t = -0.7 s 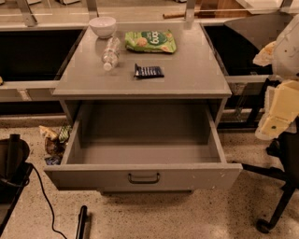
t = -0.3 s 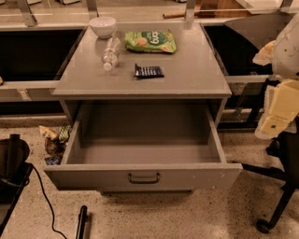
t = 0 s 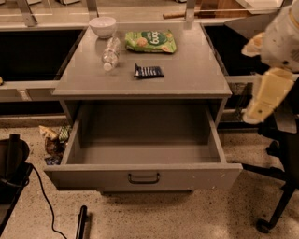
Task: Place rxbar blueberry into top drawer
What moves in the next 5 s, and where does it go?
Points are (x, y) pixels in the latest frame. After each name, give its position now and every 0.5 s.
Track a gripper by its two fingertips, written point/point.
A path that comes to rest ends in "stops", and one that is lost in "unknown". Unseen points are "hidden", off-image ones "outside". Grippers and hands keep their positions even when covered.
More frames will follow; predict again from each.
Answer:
robot gripper: (250, 120)/(243, 51) (225, 101)/(223, 43) (209, 91)/(210, 40) (196, 86)/(201, 40) (181, 82)/(192, 40) (161, 81)/(172, 43) (156, 81)/(167, 46) (148, 81)/(162, 49) (142, 82)/(159, 52) (138, 82)/(155, 56) (137, 82)/(152, 61)

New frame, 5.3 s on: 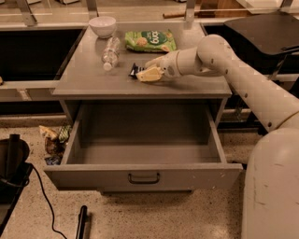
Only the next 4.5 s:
dark blue rxbar snack bar: (144, 73) (144, 64) (143, 58) (142, 53) (141, 49) (140, 69) (139, 88) (139, 103) (144, 129) (149, 140)
robot gripper: (138, 77)/(146, 65) (139, 66)/(146, 56) (139, 61)/(144, 50) (137, 57)/(141, 45) (136, 53)/(138, 41) (134, 72)/(142, 59) (132, 92)/(139, 79) (132, 107)/(139, 95) (139, 131)/(146, 120) (144, 141)/(151, 132)

